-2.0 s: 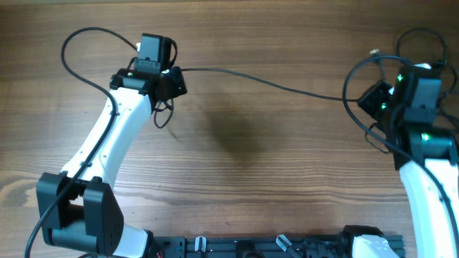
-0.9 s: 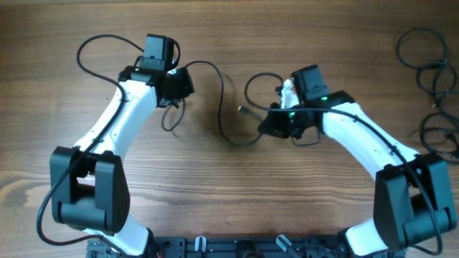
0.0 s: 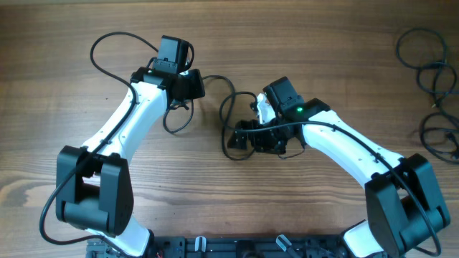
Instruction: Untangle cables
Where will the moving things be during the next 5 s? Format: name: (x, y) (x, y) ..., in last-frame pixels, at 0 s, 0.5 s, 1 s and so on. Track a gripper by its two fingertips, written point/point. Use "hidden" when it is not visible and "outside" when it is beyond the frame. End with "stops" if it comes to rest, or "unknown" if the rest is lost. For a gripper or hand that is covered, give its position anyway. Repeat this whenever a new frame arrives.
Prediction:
black cable: (215, 116) (215, 116) (215, 116) (215, 116) (211, 116) (205, 117) (203, 117) (203, 117) (209, 117) (212, 119) (214, 118)
robot's left gripper: (188, 90)/(201, 87) (186, 89)/(199, 86) (183, 88)/(195, 86) (184, 91)/(196, 88) (187, 97)/(198, 94) (201, 97)/(204, 96) (165, 90)/(175, 85) (179, 101)/(190, 96) (206, 99)/(213, 94) (210, 99)/(217, 94) (202, 100)/(213, 93)
robot's right gripper: (229, 145)/(255, 149) (252, 153)/(284, 156) (212, 116)/(238, 116) (205, 119)/(231, 122) (197, 115)/(221, 121) (190, 119)/(214, 124) (190, 119)/(214, 124) (190, 119)/(214, 124) (190, 117)/(213, 124) (200, 125)/(205, 126) (205, 127)/(205, 127)

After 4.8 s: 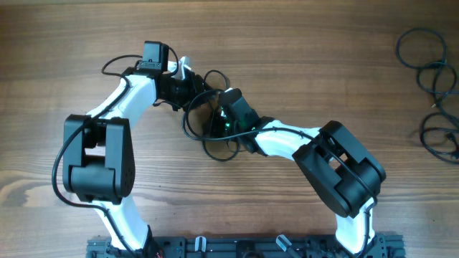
black cable: (212, 118) (217, 117) (228, 108) (291, 84) (357, 64) (407, 76) (412, 91) stops
robot's left gripper: (207, 100)/(215, 93) (196, 101)/(213, 90) (178, 101)/(198, 84) (178, 101)/(198, 84) (178, 101)/(198, 84) (178, 101)/(198, 84) (177, 101)/(197, 84) (178, 101)/(199, 85) (177, 101)/(199, 85) (177, 101)/(199, 85) (173, 98)/(200, 91)
robot's right gripper: (204, 127)/(204, 127) (211, 126)/(212, 126) (220, 117)/(221, 117) (265, 82)/(266, 82) (349, 77)/(349, 77) (397, 89)/(397, 89) (406, 95)/(423, 101) (393, 86)/(428, 97) (345, 66)/(372, 74) (307, 90)/(331, 99) (292, 101)/(319, 106)

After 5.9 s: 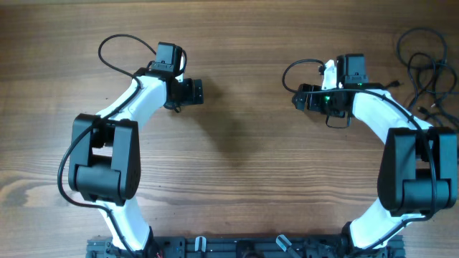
robot's right gripper: (294, 100)/(321, 106) (294, 100)/(321, 105) (294, 100)/(321, 105) (297, 88)/(325, 93) (327, 58)/(366, 55) (338, 73)/(379, 70) (329, 112)/(368, 109) (331, 132)/(378, 115) (323, 137)/(368, 122) (320, 136)/(359, 129) (320, 136)/(360, 129)

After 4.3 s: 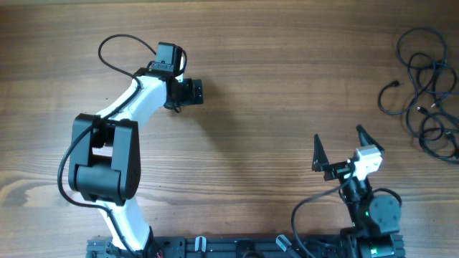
robot's left gripper: (168, 98)/(199, 96) (168, 98)/(199, 96) (168, 98)/(199, 96) (168, 98)/(199, 96) (175, 97)/(206, 97) (176, 82)/(209, 82) (159, 126)/(191, 124) (149, 151)/(180, 146) (140, 152)/(172, 146) (117, 139)/(153, 134) (114, 139)/(150, 134)

